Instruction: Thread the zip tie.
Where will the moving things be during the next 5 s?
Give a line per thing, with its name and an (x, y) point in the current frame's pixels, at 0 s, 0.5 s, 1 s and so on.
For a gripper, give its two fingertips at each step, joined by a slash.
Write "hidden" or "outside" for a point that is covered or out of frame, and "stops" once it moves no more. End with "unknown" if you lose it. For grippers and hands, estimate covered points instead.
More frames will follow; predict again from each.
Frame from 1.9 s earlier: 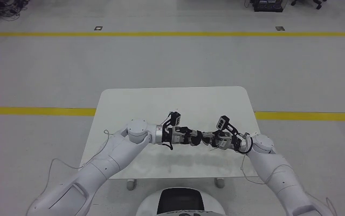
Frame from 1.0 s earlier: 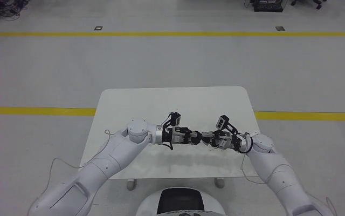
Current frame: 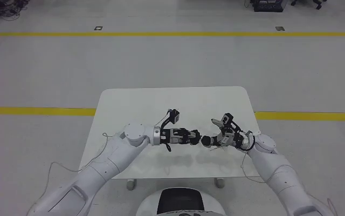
black zip tie: (198, 137) (192, 139) (191, 134) (190, 137) (189, 136) (190, 139) stops
robot's left gripper: (200, 136)/(200, 136) (193, 138)/(194, 138) (192, 134)/(192, 134) (192, 137)/(192, 137) (191, 136)/(191, 136) (191, 138)/(191, 138) stops
robot's right gripper: (213, 118)/(201, 141) (213, 118)/(201, 141) (213, 118)/(201, 141) (213, 118)/(201, 141) (213, 115)/(205, 137) (208, 120)/(213, 139) (206, 124)/(223, 137) (205, 131)/(227, 138) (207, 137)/(230, 139) (207, 141)/(229, 141) (204, 143)/(226, 140)

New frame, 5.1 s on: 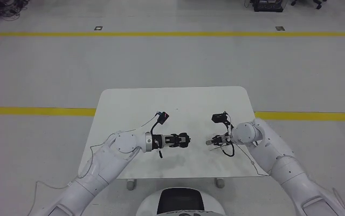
black zip tie: (220, 140) (220, 140) (220, 141) (219, 141) (219, 141) (218, 142) (218, 142) (217, 141) (217, 135) (216, 128) (217, 130)
robot's right gripper: (205, 143)/(226, 140) (209, 144)/(221, 142) (210, 145)/(222, 143) (211, 144)/(222, 142) (211, 144)/(223, 142) (213, 144)/(220, 143) (214, 144)/(220, 143) (217, 143)/(217, 143) (217, 137)/(218, 137) (214, 130)/(214, 130) (216, 130)/(216, 130)

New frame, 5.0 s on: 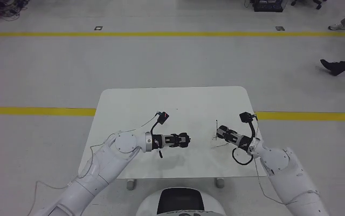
black zip tie: (217, 130) (220, 120) (211, 127) (208, 128) (208, 129) (208, 131) (206, 133) (203, 135) (202, 135) stops
robot's right gripper: (216, 130)/(216, 130) (220, 120)/(220, 120) (213, 128)/(213, 128) (208, 127)/(208, 127) (208, 127)/(209, 127) (208, 131)/(208, 131) (207, 132)/(207, 132) (202, 135)/(203, 135) stops

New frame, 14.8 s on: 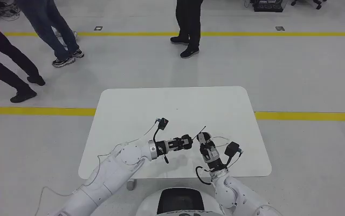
black zip tie: (190, 141) (190, 141) (190, 141) (190, 141) (190, 141) (190, 141) (190, 141) (190, 141) (190, 141) (189, 139) (187, 133)
black zip tie: (199, 133) (199, 133) (199, 133) (199, 134) (199, 135) (198, 136) (196, 137) (193, 139) (192, 140) (191, 137) (189, 131)
robot's left gripper: (191, 140)/(191, 140) (191, 140)/(191, 140) (191, 140)/(191, 140) (191, 140)/(191, 140) (191, 140)/(191, 140) (191, 140)/(191, 140) (191, 140)/(191, 140) (191, 140)/(191, 140) (191, 140)/(191, 140) (190, 139)/(190, 139) (186, 130)/(186, 129)
robot's right gripper: (199, 132)/(200, 132) (200, 132)/(200, 132) (199, 133)/(199, 132) (199, 133)/(199, 133) (199, 134)/(199, 133) (199, 134)/(200, 134) (196, 136)/(196, 136) (195, 137)/(195, 137) (196, 141)/(207, 134) (197, 145)/(213, 133) (196, 163)/(216, 137)

